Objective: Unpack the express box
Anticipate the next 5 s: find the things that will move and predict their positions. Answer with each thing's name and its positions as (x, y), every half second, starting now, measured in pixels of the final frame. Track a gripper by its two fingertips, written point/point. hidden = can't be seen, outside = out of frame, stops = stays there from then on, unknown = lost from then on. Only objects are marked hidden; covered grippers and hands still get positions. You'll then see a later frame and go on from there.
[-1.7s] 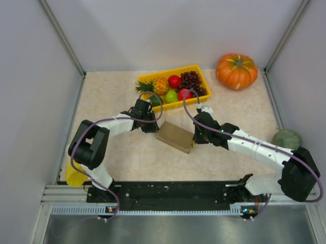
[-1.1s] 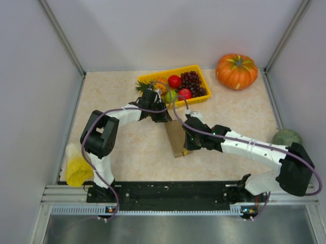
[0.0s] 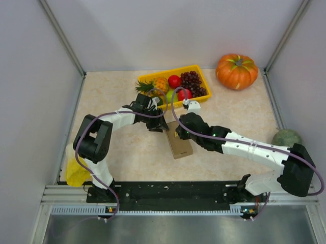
yellow utility knife: (178, 133) (176, 133) (174, 133) (171, 133) (171, 133) (172, 134) (173, 135) (174, 137) (174, 138) (176, 141) (177, 144)
right gripper: (177, 131)/(180, 134) (175, 131)/(177, 134) (173, 131)/(175, 135) (170, 132)/(173, 135) (170, 132)/(173, 135) (171, 133)/(174, 136) (172, 134)/(175, 137) (173, 135)/(175, 138) (173, 137)/(176, 140) (175, 140)/(177, 143) (176, 143)/(179, 146)

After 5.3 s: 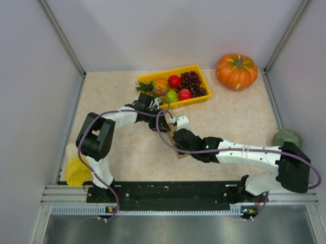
brown cardboard box: (180, 139) (181, 139) (181, 139) (181, 139) (181, 139) (182, 138) (180, 140) (169, 143) (168, 143) (173, 144) (181, 145)
yellow utility knife: (178, 145) (180, 148) (182, 148) (179, 143) (175, 137) (193, 136) (194, 139) (184, 140) (178, 113) (174, 116) (181, 122)
left gripper: (166, 132)/(170, 130) (166, 132)/(170, 130) (166, 133)/(171, 130) (165, 133)/(170, 130) (164, 133)/(170, 129) (160, 130)/(170, 128) (157, 134)/(167, 132) (148, 129)/(156, 127) (154, 145)/(157, 143) (154, 147)/(157, 145) (159, 140)/(162, 139)
right gripper: (177, 144)/(179, 147) (179, 146)/(181, 149) (181, 146)/(183, 149) (178, 141)/(180, 144) (174, 136)/(177, 139) (192, 135)/(195, 137) (193, 138)/(196, 140) (183, 138)/(186, 140) (177, 111)/(180, 113) (172, 114)/(176, 116) (179, 120)/(183, 122)

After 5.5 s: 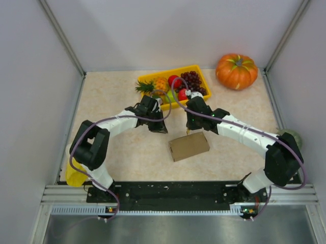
brown cardboard box: (189, 146) (189, 146) (188, 145) (186, 139) (182, 136) (180, 136) (177, 136) (172, 135) (168, 135) (168, 135) (171, 135)
yellow utility knife: (188, 129) (197, 122) (199, 123) (199, 128) (196, 134) (194, 137) (191, 134) (186, 130) (186, 130) (163, 143) (171, 144)
left gripper: (164, 133)/(168, 132) (177, 155)/(182, 153) (182, 168)/(185, 164) (175, 151)/(179, 148) (170, 137)/(175, 134) (170, 136)/(174, 134) (166, 140)/(169, 138) (160, 144)/(163, 142) (154, 141)/(157, 139) (150, 107)/(155, 103) (160, 110)/(166, 107)
right gripper: (187, 127)/(191, 128) (195, 121)/(198, 122) (198, 121)/(201, 122) (197, 126)/(200, 127) (195, 132)/(198, 134) (193, 134)/(196, 136) (190, 131)/(193, 134) (185, 127)/(188, 130) (185, 127)/(188, 130) (161, 141)/(164, 144) (169, 142)/(172, 145)

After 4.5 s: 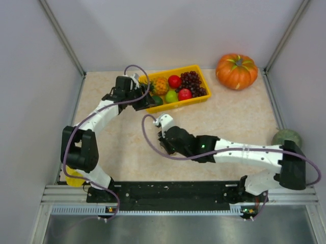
brown cardboard box: (168, 135) (171, 135) (174, 134) (177, 134) (175, 136) (164, 140) stops
yellow utility knife: (163, 143) (171, 144) (181, 145) (191, 145) (196, 139) (187, 133) (194, 132) (198, 134) (195, 132) (190, 127) (188, 126)
left gripper: (150, 107)/(155, 103) (160, 110)/(166, 107) (169, 114)/(175, 112) (177, 118)/(184, 117) (179, 128)/(186, 129) (172, 127)/(178, 127) (166, 134)/(175, 121) (160, 143)/(173, 127) (162, 145)/(174, 132) stops
right gripper: (161, 141)/(165, 144) (169, 142)/(172, 145) (180, 143)/(183, 146) (190, 143)/(193, 146) (196, 138)/(197, 141) (186, 131)/(188, 134) (194, 130)/(196, 133) (198, 132)/(200, 135) (195, 129)/(197, 133) (191, 125)/(193, 129) (189, 124)/(191, 128)

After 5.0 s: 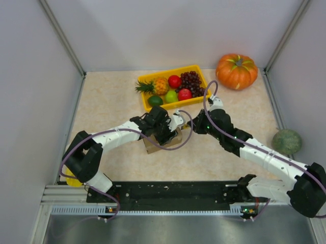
yellow utility knife: (188, 126) (188, 127) (187, 127) (188, 127) (190, 128) (191, 132) (193, 136) (190, 126) (189, 119) stops
right gripper: (189, 124)/(191, 128) (188, 125)/(191, 129) (188, 124)/(190, 128) (188, 125)/(190, 129) (190, 126)/(192, 130) (192, 129)/(194, 133) (193, 133)/(196, 137) (190, 123)/(193, 127) (188, 117)/(190, 121) stops

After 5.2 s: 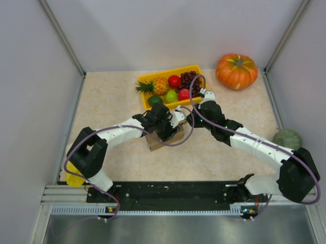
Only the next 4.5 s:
yellow utility knife: (187, 121) (189, 124) (190, 126) (193, 131) (197, 138) (196, 139) (191, 136) (180, 126) (177, 118) (172, 138)
left gripper: (166, 141)/(178, 129) (167, 141)/(178, 130) (168, 142)/(179, 131) (168, 142)/(180, 130) (169, 142)/(181, 130) (166, 136)/(178, 123) (152, 125)/(160, 118) (150, 131)/(156, 130) (151, 134)/(158, 131) (157, 119)/(165, 115)
right gripper: (187, 118)/(190, 123) (189, 121)/(191, 125) (191, 124)/(193, 128) (194, 129)/(196, 133) (197, 135)/(199, 138) (196, 136)/(199, 140) (191, 133)/(193, 137) (180, 123)/(182, 126) (176, 116)/(179, 119) (171, 135)/(174, 138)

